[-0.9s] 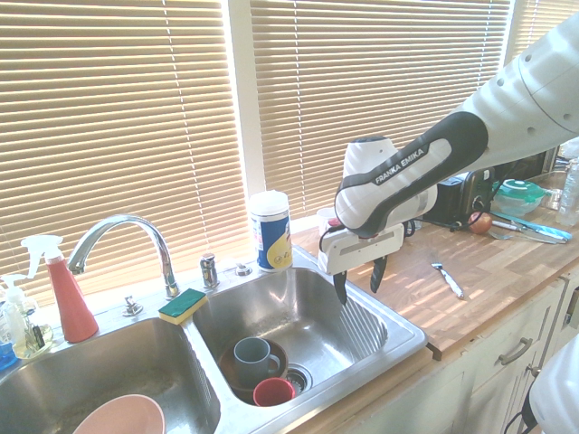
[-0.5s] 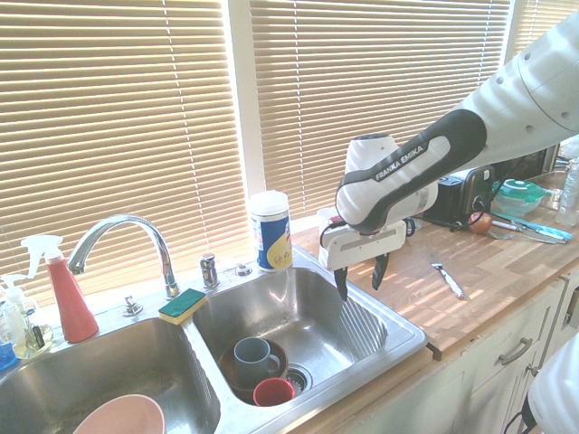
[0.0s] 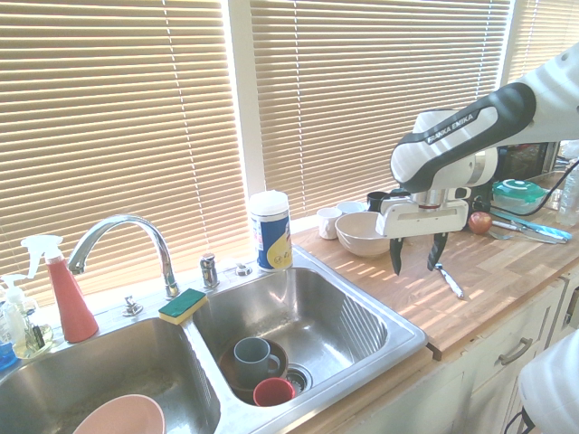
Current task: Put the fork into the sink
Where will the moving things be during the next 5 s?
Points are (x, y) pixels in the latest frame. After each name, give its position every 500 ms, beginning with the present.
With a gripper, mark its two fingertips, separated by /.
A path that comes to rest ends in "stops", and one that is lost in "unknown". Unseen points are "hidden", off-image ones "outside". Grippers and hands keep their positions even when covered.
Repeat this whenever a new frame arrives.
silver fork: (449, 280) (449, 280) (449, 280) (449, 280) (449, 280) (448, 280) (446, 280) (429, 248) (399, 221) (360, 263) (321, 305)
robot gripper: (397, 275)/(430, 270) (436, 276)/(470, 273) (443, 281)/(473, 276) (441, 286)/(471, 282) (442, 291)/(466, 288) (447, 293)/(462, 291) (451, 293)/(459, 291) (437, 261)/(443, 259) (408, 234)/(414, 231) (370, 276)/(376, 272) (331, 318)/(338, 313)

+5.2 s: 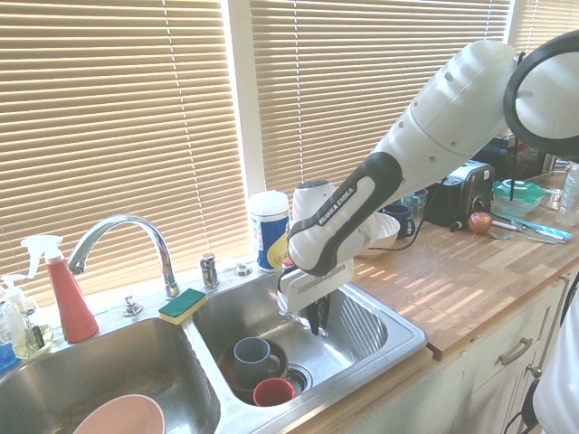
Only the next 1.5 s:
silver fork: (305, 322) (303, 345) (300, 357) (299, 363)
robot gripper: (316, 335)/(323, 329) (314, 358)/(321, 352) (312, 370)/(319, 364) (310, 376)/(318, 370)

